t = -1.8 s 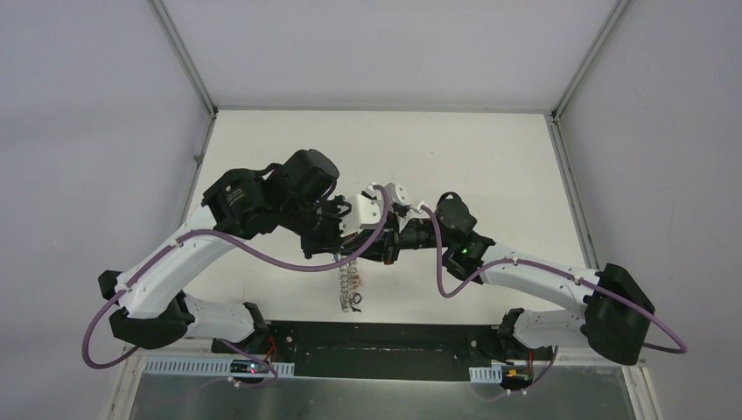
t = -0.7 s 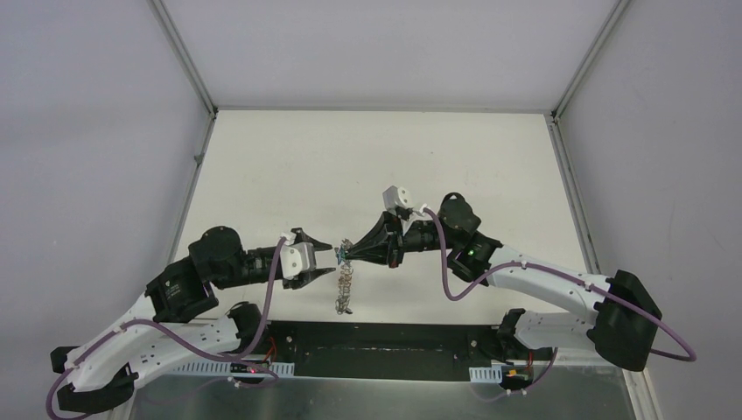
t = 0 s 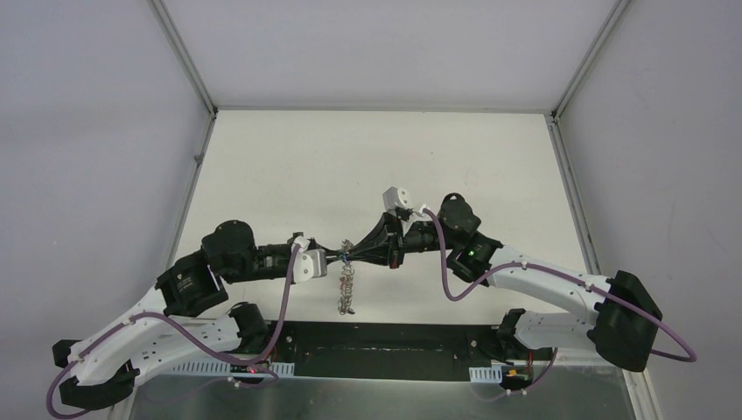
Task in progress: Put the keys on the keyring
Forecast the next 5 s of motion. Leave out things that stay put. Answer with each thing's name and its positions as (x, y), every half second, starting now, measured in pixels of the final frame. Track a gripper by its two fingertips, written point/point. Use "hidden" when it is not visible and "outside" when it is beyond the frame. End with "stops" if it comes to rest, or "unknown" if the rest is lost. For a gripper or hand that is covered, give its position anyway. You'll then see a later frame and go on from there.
metal keyring disc with tagged keys: (345, 277) (350, 279) (353, 278) (361, 274) (367, 270) (377, 269) (365, 267) (373, 278) (383, 290) (366, 288) (362, 288)
robot's left gripper: (343, 255)/(343, 255) (341, 258)/(341, 258) (347, 261)/(347, 261) (354, 257)/(354, 258) (359, 253)/(361, 257) (368, 255)/(368, 255) (361, 256)/(362, 260) (329, 242)/(342, 271) (339, 227)/(363, 254) (318, 218)/(349, 234) (317, 235)/(349, 241)
robot's right gripper: (345, 256)/(345, 256) (346, 257)/(346, 257) (347, 257)/(347, 257) (349, 251)/(349, 251) (352, 245)/(352, 245) (354, 243)/(354, 243) (354, 243)/(354, 243) (368, 252)/(368, 252) (380, 267)/(380, 267) (346, 267)/(347, 265) (355, 253)/(368, 231)

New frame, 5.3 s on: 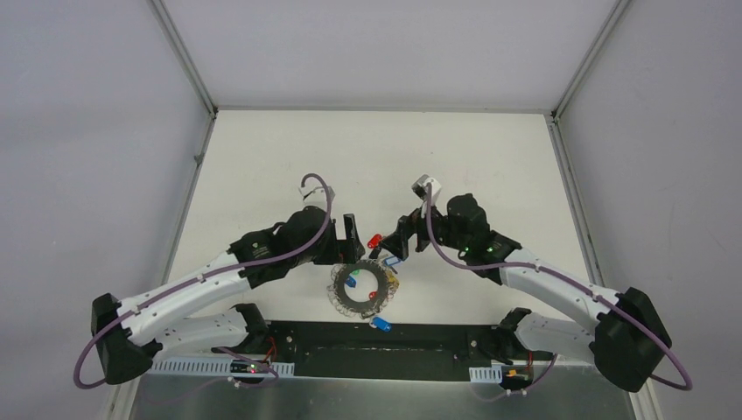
robot's left gripper: (329, 248)/(362, 251) (342, 272)/(373, 267) (342, 280)/(365, 275) (332, 296)/(352, 290) (338, 296)/(354, 291) (339, 290)/(353, 286) (348, 273)/(364, 269) (332, 255)/(345, 248) (326, 260)/(334, 255) (308, 260)/(318, 254) (302, 268)/(311, 263)
robot's right gripper: (379, 242)/(398, 224) (410, 250)/(438, 248) (400, 263)/(426, 263) (387, 278)/(404, 277) (378, 274)/(386, 274) (378, 270)/(391, 268) (378, 273)/(391, 271) (364, 260)/(377, 258) (348, 258)/(358, 256) (335, 261)/(341, 259) (327, 251)/(334, 248)

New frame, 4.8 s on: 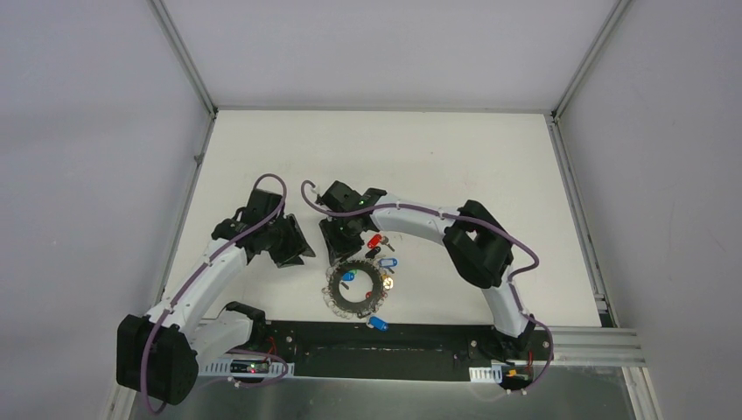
robot's left gripper: (303, 261)/(313, 256) (303, 271)/(312, 265) (304, 274)/(313, 268) (307, 273)/(316, 267) (311, 273)/(319, 267) (311, 272)/(320, 266) (311, 270)/(320, 265) (311, 268)/(320, 263) (312, 252)/(320, 249) (327, 230)/(333, 235) (331, 241)/(333, 249)
robot's right gripper: (332, 262)/(339, 260) (327, 256)/(336, 253) (330, 262)/(339, 258) (337, 266)/(346, 263) (336, 264)/(343, 262) (338, 268)/(344, 266) (339, 268)/(340, 267) (339, 266)/(339, 266) (340, 261)/(340, 261) (347, 258)/(347, 258) (354, 268)/(354, 268)

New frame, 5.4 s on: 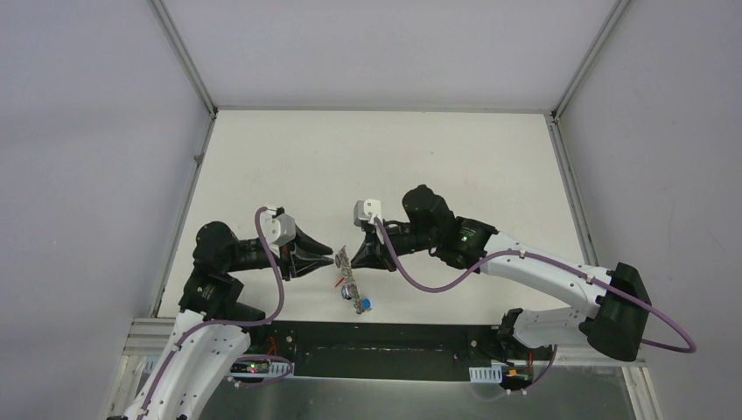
metal keyring disc with tagged keys: (349, 278) (348, 271) (349, 271) (349, 274) (348, 277) (347, 276) (350, 274) (346, 274) (342, 271) stops
robot's left gripper: (333, 250)/(334, 256) (332, 253)/(333, 258) (342, 260)/(344, 264) (339, 246)/(342, 251) (344, 253)/(346, 258) (340, 249)/(342, 255) (348, 251)/(348, 251) (343, 253)/(343, 253) (338, 254)/(338, 254) (338, 244)/(338, 244) (334, 243)/(334, 243)
robot's right gripper: (351, 264)/(351, 264) (348, 254)/(348, 254) (349, 253)/(349, 253) (349, 253)/(349, 253) (349, 253)/(349, 253) (347, 251)/(347, 251) (347, 252)/(347, 252) (355, 250)/(362, 225) (357, 256)/(362, 230) (372, 230)/(391, 217) (380, 225)/(394, 221)

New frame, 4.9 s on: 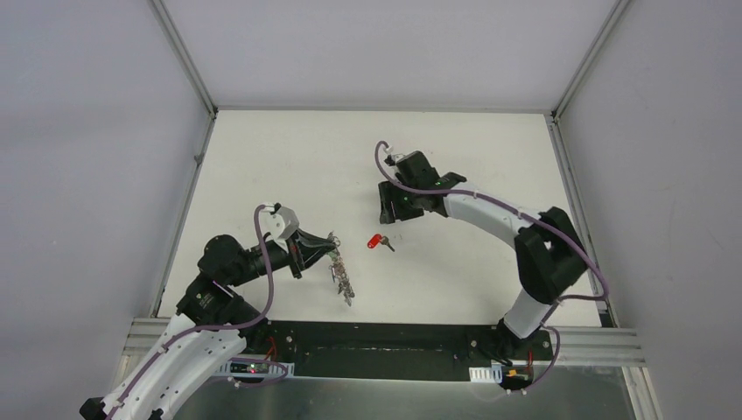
key with red tag: (379, 241) (379, 241) (379, 241) (382, 240) (379, 239) (379, 241) (379, 240) (379, 239) (376, 238) (386, 227) (379, 238)
robot's right gripper: (381, 220)/(397, 217) (378, 238)/(388, 233) (376, 239)/(381, 236) (380, 238)/(380, 238) (377, 227)/(377, 227) (371, 241)/(379, 236) (367, 244)/(373, 238) (376, 240)/(376, 240) (376, 232)/(376, 232) (392, 220)/(392, 220) (375, 231)/(375, 231)

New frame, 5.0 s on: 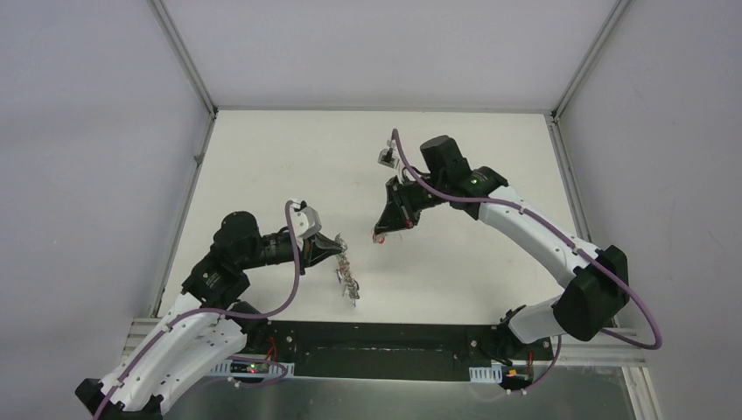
key with red tag: (379, 238) (366, 253) (354, 261) (351, 259) (351, 258) (351, 261) (353, 261) (350, 265) (351, 265) (353, 268) (357, 270)
robot's left gripper: (342, 247)/(342, 247) (345, 246)/(345, 246) (346, 248)/(346, 248) (346, 250)/(346, 250) (346, 249)/(346, 249) (346, 248)/(346, 248) (347, 250)/(347, 250) (349, 253)/(349, 253) (349, 252)/(349, 252) (349, 253)/(349, 253) (347, 244)/(349, 260)
robot's right gripper: (375, 231)/(375, 231) (364, 251)/(364, 251) (353, 253)/(353, 253) (350, 249)/(350, 249) (354, 248)/(354, 248) (354, 254)/(358, 245) (360, 258)/(368, 224) (355, 253)/(355, 246) (352, 260)/(351, 250) (350, 257)/(350, 255) (354, 256)/(354, 256)

